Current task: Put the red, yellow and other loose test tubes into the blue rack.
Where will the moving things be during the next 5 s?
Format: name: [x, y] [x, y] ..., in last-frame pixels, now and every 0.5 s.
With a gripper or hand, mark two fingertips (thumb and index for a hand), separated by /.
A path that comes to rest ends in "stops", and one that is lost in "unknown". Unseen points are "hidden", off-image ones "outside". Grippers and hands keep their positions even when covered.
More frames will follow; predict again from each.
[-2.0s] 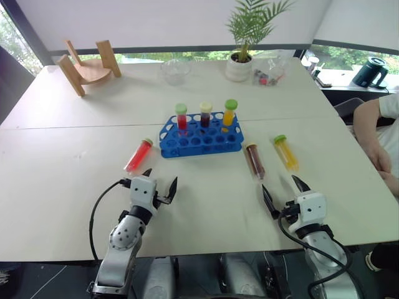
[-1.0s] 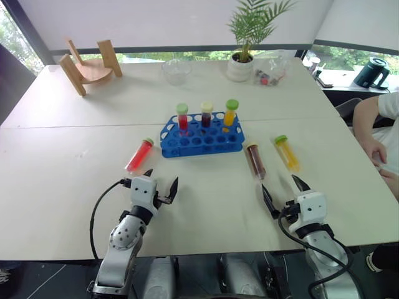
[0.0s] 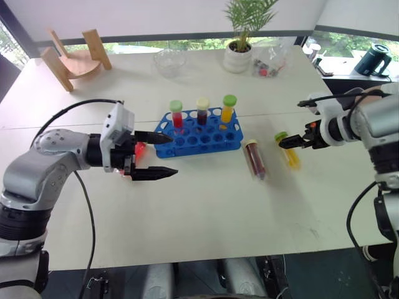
yellow test tube with green cap: [288, 151] [293, 147] [272, 138] [247, 126] [227, 116] [228, 120] [226, 129] stops
brown test tube with cream cap: [256, 160] [253, 158] [252, 158] [252, 158] [251, 158] [251, 158] [249, 156] [249, 157] [240, 150] [207, 137] [198, 123]
left gripper: [174, 140]/[178, 171] [175, 143]/[178, 176] [173, 140]/[178, 172] [171, 138]/[179, 168] [170, 136]/[179, 166] [169, 138]/[179, 168] [170, 138]/[179, 168] [175, 139]/[185, 168] [172, 139]/[182, 168] [163, 137]/[174, 165] [156, 136]/[168, 164]
right gripper: [279, 145]/[286, 140] [281, 146]/[289, 138] [262, 135]/[272, 129] [238, 122]/[251, 116] [219, 111]/[233, 106] [218, 115]/[234, 109] [246, 126]/[266, 108] [235, 154]/[239, 144] [228, 147]/[237, 140] [194, 133]/[209, 124] [188, 115]/[204, 110]
human hand on the left: outside outside outside outside [376, 153]/[370, 155] [376, 153]/[369, 154] outside [372, 149]/[365, 153] [367, 150]/[362, 152] stops

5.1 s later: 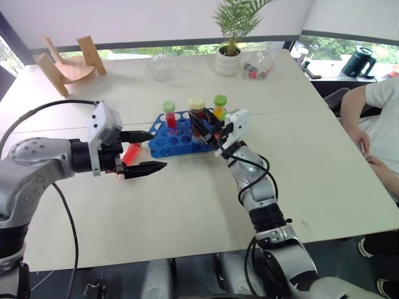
yellow test tube with green cap: [224, 128] [225, 128] [226, 128] [226, 128] [227, 128] [229, 129] [231, 129] [233, 130] stops
brown test tube with cream cap: [198, 120] [197, 120] [199, 123] [200, 129] [200, 132] [202, 132] [205, 132] [207, 132] stops
red test tube with green cap: [128, 157] [129, 157] [129, 157] [129, 157] [129, 156] [131, 156] [145, 146] [166, 130] [183, 119] [184, 123] [185, 124]
left gripper: [155, 136]/[167, 164] [156, 138]/[168, 166] [155, 140]/[167, 168] [154, 138]/[167, 165] [141, 140]/[149, 151] [137, 150]/[141, 154] [149, 144]/[155, 149] [164, 127]/[175, 132] [177, 114]/[192, 119] [180, 119]/[193, 123] [180, 120]/[193, 124]
right gripper: [188, 111]/[204, 108] [188, 112]/[203, 108] [189, 114]/[205, 110] [188, 126]/[207, 118] [205, 158]/[216, 131] [218, 170]/[220, 134] [220, 168]/[222, 131] [222, 165]/[228, 129] [223, 162]/[233, 128] stops

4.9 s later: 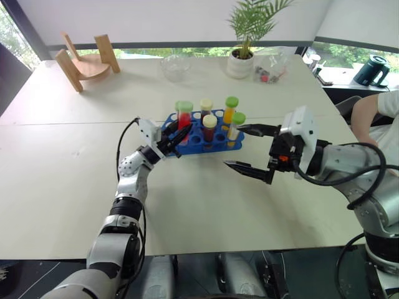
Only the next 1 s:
red test tube with green cap: [185, 124] [185, 126] [182, 135]
left gripper: [180, 120]/[193, 124] [180, 121]/[194, 125] [166, 133]/[185, 149]

